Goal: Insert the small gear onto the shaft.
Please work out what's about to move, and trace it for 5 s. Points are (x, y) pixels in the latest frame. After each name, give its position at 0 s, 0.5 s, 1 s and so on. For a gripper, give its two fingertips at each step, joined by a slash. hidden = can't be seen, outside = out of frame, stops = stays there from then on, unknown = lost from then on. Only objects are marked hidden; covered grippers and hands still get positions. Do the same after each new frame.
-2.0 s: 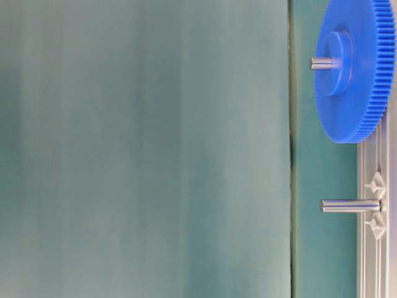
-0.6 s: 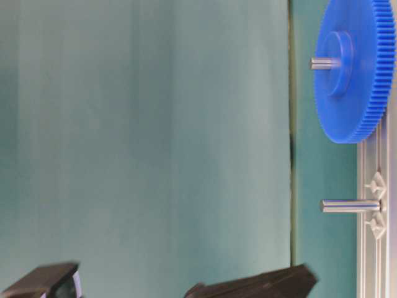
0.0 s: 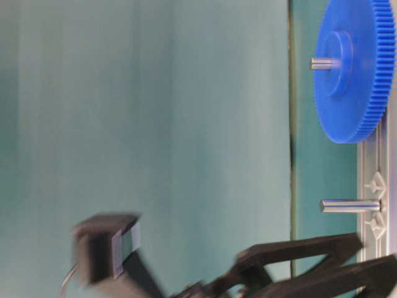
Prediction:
small blue gear: hidden hidden hidden hidden hidden hidden (309, 225) (314, 218) (318, 211) (323, 204) (330, 205)
black gripper: (396, 264)/(360, 241) outside outside outside outside outside (293, 235)/(273, 225) (302, 224)/(282, 216) (311, 213)/(290, 207) (320, 202)/(299, 198) (326, 205)/(305, 201)

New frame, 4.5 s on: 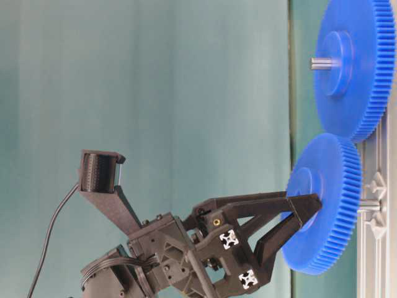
small blue gear: (323, 204) (330, 205) (337, 207) (349, 207) (362, 207) stops
black gripper: (320, 202)/(299, 198) (326, 205)/(305, 201) (332, 209)/(310, 204) (306, 203)/(286, 200) (270, 194)/(254, 193) (231, 242)/(221, 229) (216, 296)/(209, 269) outside outside outside outside

